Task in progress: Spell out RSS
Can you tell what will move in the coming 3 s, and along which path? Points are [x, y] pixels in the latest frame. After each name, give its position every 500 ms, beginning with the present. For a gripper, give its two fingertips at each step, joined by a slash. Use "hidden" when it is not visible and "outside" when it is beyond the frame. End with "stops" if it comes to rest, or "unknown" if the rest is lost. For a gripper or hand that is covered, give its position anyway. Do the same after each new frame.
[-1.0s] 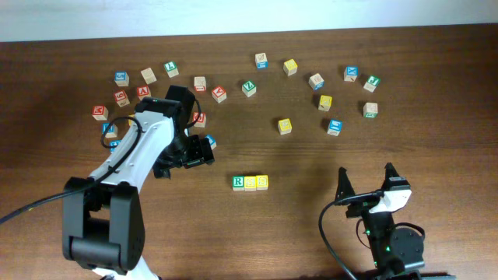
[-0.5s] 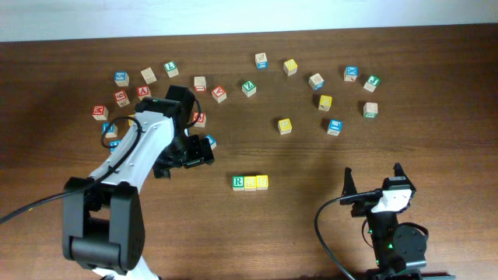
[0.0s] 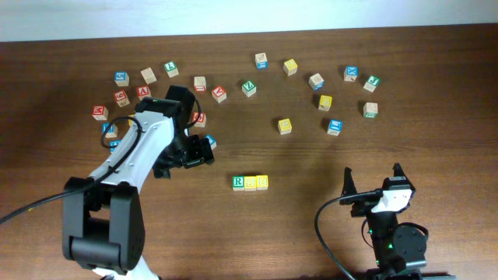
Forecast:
robot's left gripper: [170, 176]/[206, 165] [143, 191]/[184, 185] [141, 174]/[184, 183] [115, 182]/[158, 176] stops

